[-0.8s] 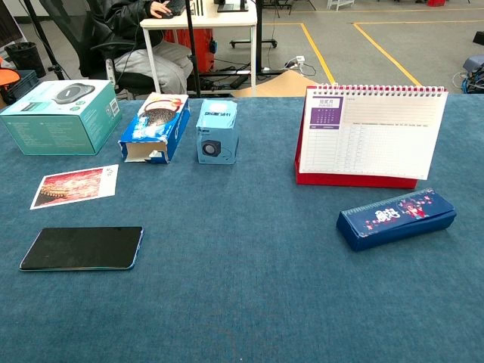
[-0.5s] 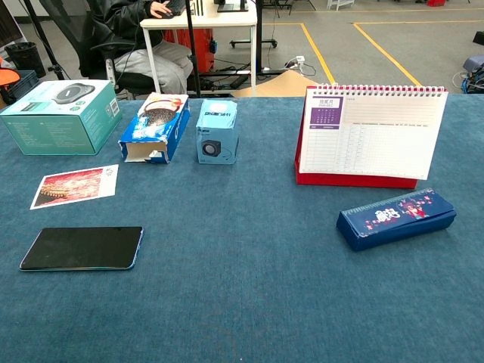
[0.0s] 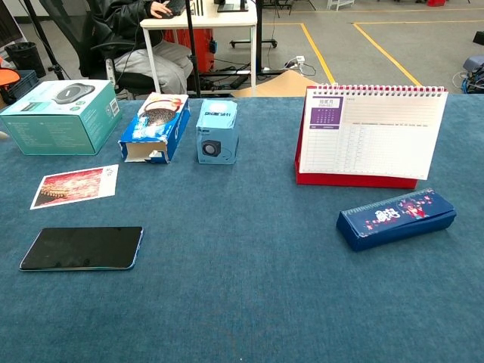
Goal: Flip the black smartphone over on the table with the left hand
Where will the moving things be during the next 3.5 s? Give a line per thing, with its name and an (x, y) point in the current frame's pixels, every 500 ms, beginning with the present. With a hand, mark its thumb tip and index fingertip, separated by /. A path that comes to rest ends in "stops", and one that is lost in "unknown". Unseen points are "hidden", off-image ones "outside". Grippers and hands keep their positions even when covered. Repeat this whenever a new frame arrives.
black smartphone with light blue back: (83, 248) (83, 248) (83, 248) (83, 247) (83, 247) (80, 237) (83, 232) (94, 231)
left robot hand: (0, 216)/(8, 137) (59, 267)/(99, 183) (75, 272)/(112, 195) (86, 272)/(121, 201) (94, 271)/(124, 206) (80, 248)/(116, 222) (83, 228)/(121, 221) (96, 192)/(132, 188)

